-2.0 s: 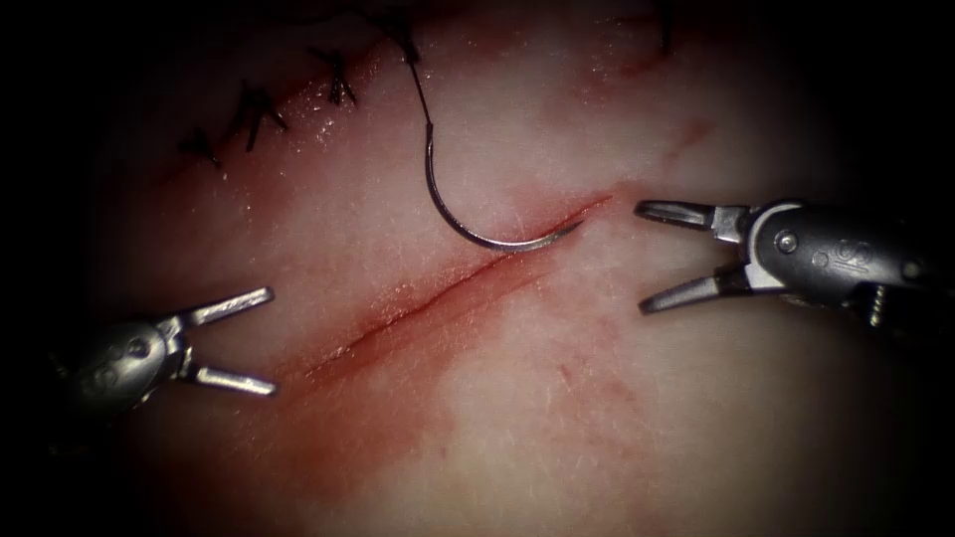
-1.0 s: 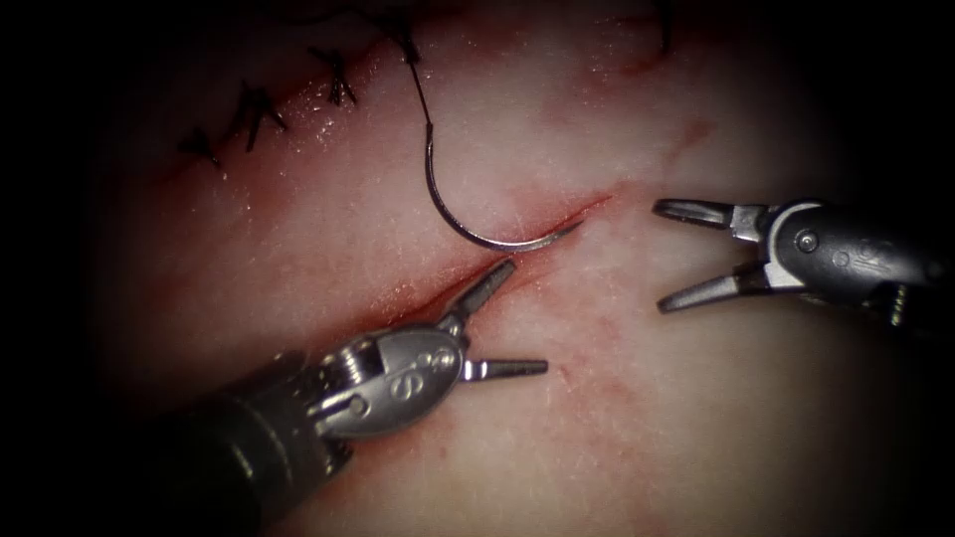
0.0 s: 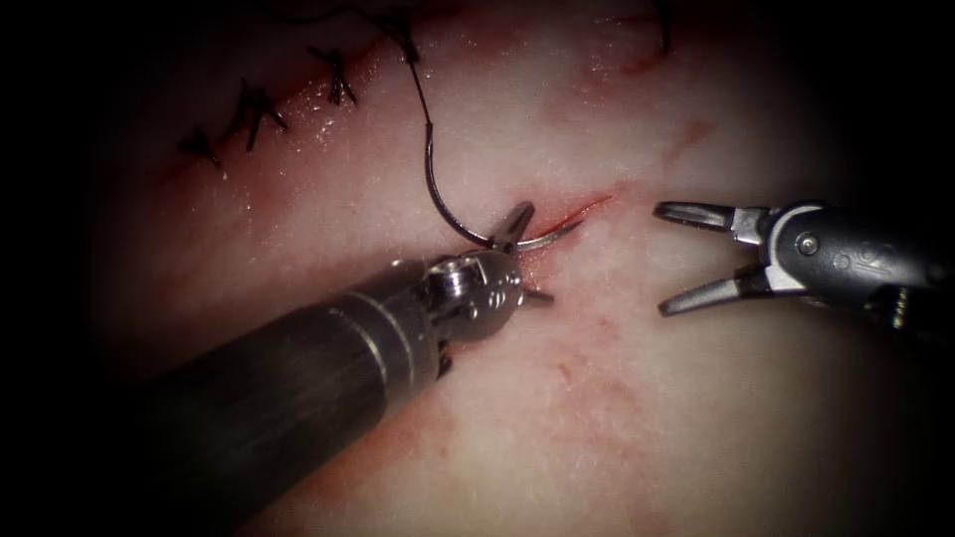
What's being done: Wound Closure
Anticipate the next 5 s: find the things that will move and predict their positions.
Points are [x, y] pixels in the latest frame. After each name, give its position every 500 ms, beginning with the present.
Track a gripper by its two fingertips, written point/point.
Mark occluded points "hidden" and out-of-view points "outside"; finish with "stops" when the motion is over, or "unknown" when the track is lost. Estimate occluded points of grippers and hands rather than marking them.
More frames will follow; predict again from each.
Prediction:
curved suture needle: [477, 212] [454, 221] [420, 239] [378, 261] [355, 280] [364, 290] [373, 293] [375, 291] [374, 282] [365, 308] [340, 332]
black suture thread: [391, 36] [387, 51] [370, 62] [345, 72] [330, 78] [335, 80] [346, 81] [350, 80] [348, 78] [344, 104] [356, 166]
left gripper: [530, 204]/[554, 300] [521, 232]/[531, 272] [489, 269]/[491, 286] [440, 311]/[439, 328] [412, 345]/[408, 362] [417, 357]/[412, 377] [425, 359]/[420, 381] [414, 346]/[409, 400] [378, 308]/[372, 441] [263, 378]/[257, 515] [245, 417]/[270, 495]
right gripper: [654, 209]/[660, 310] [654, 210]/[659, 310] [607, 203]/[614, 288] [529, 191]/[540, 252] [447, 181]/[465, 237] [374, 185]/[396, 254] [331, 201]/[351, 266] [316, 212]/[334, 265] [319, 225]/[330, 254] [306, 249]/[315, 273] [281, 275]/[291, 304]

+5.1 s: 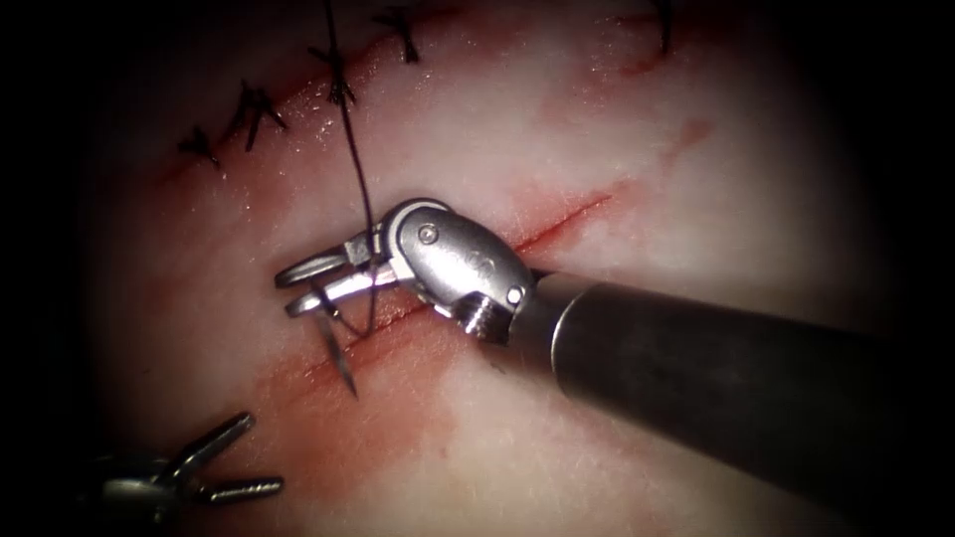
curved suture needle: [334, 336] [342, 298] [336, 292] [328, 283] [329, 285] [332, 301] [334, 319] [339, 337] [358, 341] [366, 344] [368, 356]
black suture thread: [360, 179] [327, 194] [340, 222] [348, 239] [357, 249] [366, 280] [367, 301] [365, 311] [389, 309] [405, 306] [394, 310]
left gripper: [249, 419]/[282, 485] [297, 400]/[334, 470] [344, 410]/[366, 459] [372, 419]/[384, 455] [371, 425]/[382, 458] [367, 428]/[377, 459] [358, 430]/[367, 458] [346, 431]/[353, 457] [344, 429]/[350, 453] [348, 425]/[354, 449] [350, 423]/[356, 445]
right gripper: [276, 280]/[286, 310] [295, 234]/[301, 264] [288, 228]/[295, 256] [280, 219]/[286, 246] [281, 224]/[287, 251] [282, 249]/[290, 272] [288, 277]/[296, 297] [299, 303]/[307, 323] [317, 307]/[324, 328] [326, 310]/[332, 331] [328, 321]/[335, 343]

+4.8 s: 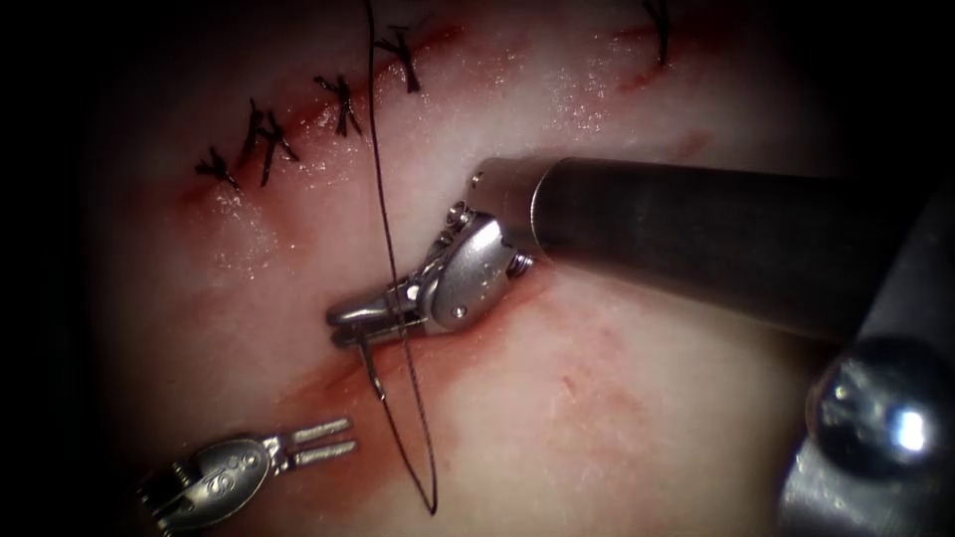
curved suture needle: [367, 351] [370, 365] [377, 369] [390, 354] [390, 351] [383, 333] [368, 309] [353, 297] [365, 298] [370, 312] [372, 330]
black suture thread: [400, 310] [386, 309] [379, 310] [419, 298] [427, 289] [414, 262] [384, 226] [329, 192] [272, 141] [257, 127] [251, 124]
left gripper: [351, 424]/[357, 446] [350, 423]/[356, 444] [349, 422]/[354, 442] [349, 422]/[355, 442] [374, 410]/[378, 428] [396, 401]/[398, 416] [403, 400]/[406, 413] [400, 405]/[403, 418] [388, 412]/[391, 425] [384, 415]/[387, 428] [383, 418]/[386, 430]
right gripper: [327, 316]/[334, 339] [329, 327]/[335, 350] [335, 328]/[341, 352] [348, 313]/[354, 336] [351, 309]/[357, 331] [350, 295]/[355, 318] [342, 278]/[349, 300] [328, 251]/[335, 273] [330, 251]/[335, 271] [335, 272]/[338, 291] [339, 297]/[341, 315]

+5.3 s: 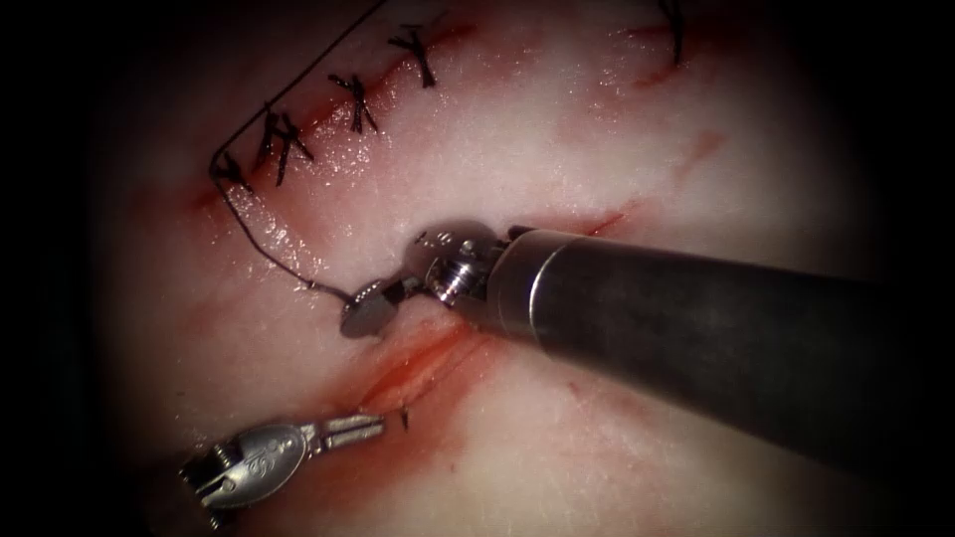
curved suture needle: [373, 340] [370, 335] [366, 329] [363, 328] [357, 328] [353, 330] [360, 340] [382, 382] [377, 360] [376, 345] [378, 339]
black suture thread: [248, 122] [239, 135] [230, 148] [226, 153] [226, 138] [234, 115] [252, 119] [284, 148] [276, 133] [275, 124] [274, 121]
left gripper: [382, 419]/[385, 431] [379, 415]/[382, 428] [375, 411]/[378, 426] [374, 411]/[377, 426] [372, 412]/[375, 427] [372, 414]/[375, 429] [372, 415]/[375, 430] [372, 415]/[375, 430] [341, 404]/[370, 466] [360, 402]/[395, 478] [386, 384]/[421, 453]
right gripper: [342, 312]/[343, 330] [332, 304]/[345, 343] [323, 295]/[346, 357] [303, 278]/[330, 348] [284, 269]/[304, 321] [285, 275]/[291, 296] [301, 283]/[304, 303] [321, 322]/[324, 345] [359, 258]/[376, 308] [383, 220]/[402, 280] [388, 219]/[406, 280]

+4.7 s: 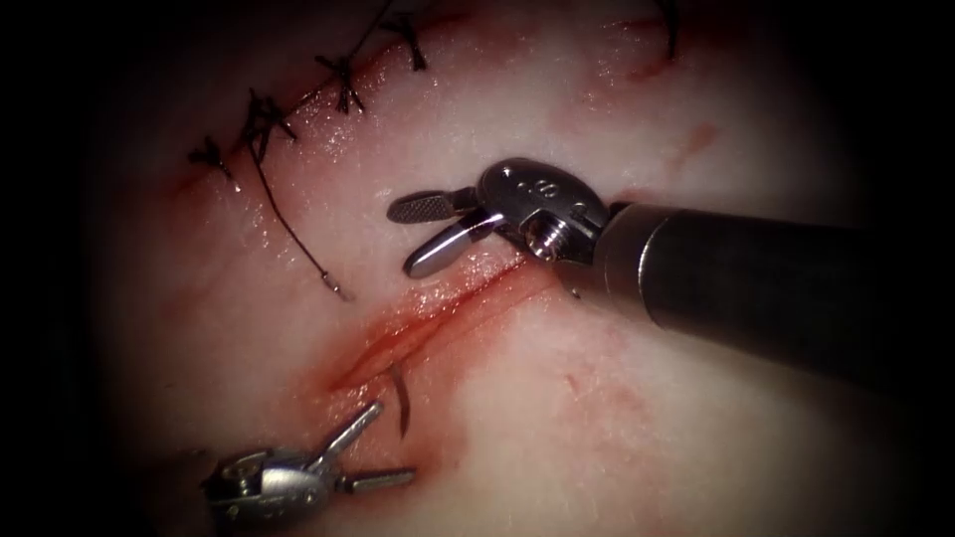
curved suture needle: [378, 342] [379, 337] [378, 336] [387, 371] [396, 415] [385, 439] [344, 415] [310, 372] [323, 331] [336, 311] [348, 325]
black suture thread: [276, 122] [273, 121] [272, 121] [269, 145] [271, 158] [276, 163] [276, 182] [287, 202] [298, 211] stops
left gripper: [380, 404]/[413, 476] [389, 370]/[427, 439] [403, 358]/[440, 416] [415, 389]/[435, 426] [426, 431]/[435, 456] [420, 464]/[427, 489] [388, 459]/[397, 486] [361, 430]/[369, 459] [376, 381]/[386, 407] [391, 358]/[402, 382] [406, 374]/[415, 397]
right gripper: [388, 212]/[406, 272] [388, 224]/[406, 285] [388, 225]/[404, 286] [394, 204]/[412, 274] [398, 200]/[415, 272] [403, 224]/[420, 288] [420, 252]/[435, 307] [433, 271]/[446, 318] [444, 292]/[452, 318] [435, 303]/[439, 320] [395, 301]/[398, 326]

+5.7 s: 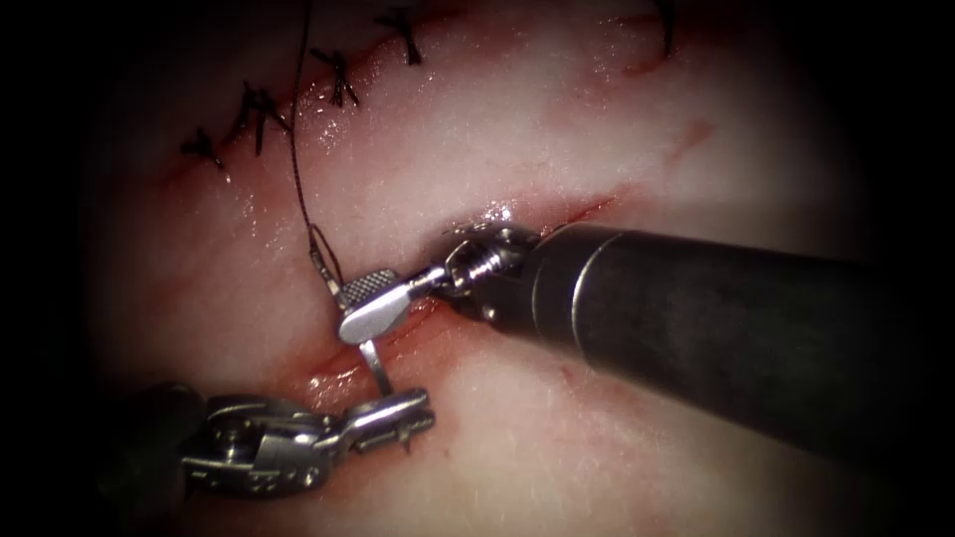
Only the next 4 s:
curved suture needle: [364, 345] [367, 346] [374, 336] [382, 330] [390, 357] [409, 369] [402, 354] [380, 320] [348, 292]
black suture thread: [304, 210] [304, 210] [304, 212] [305, 214] [306, 216] [305, 215] [299, 209] [296, 203] [297, 192]
left gripper: [427, 395]/[433, 418] [430, 396]/[436, 419] [403, 380]/[427, 452] [360, 357]/[407, 477] [359, 363]/[386, 422] [364, 355]/[366, 367] [354, 335]/[357, 347] [356, 329]/[359, 340] [359, 342]/[361, 352]
right gripper: [339, 298]/[342, 334] [322, 312]/[324, 341] [325, 313]/[326, 329] [326, 294]/[332, 315] [321, 302]/[334, 329] [337, 313]/[350, 342] [332, 298]/[345, 328] [321, 267]/[331, 297] [298, 247]/[305, 276]

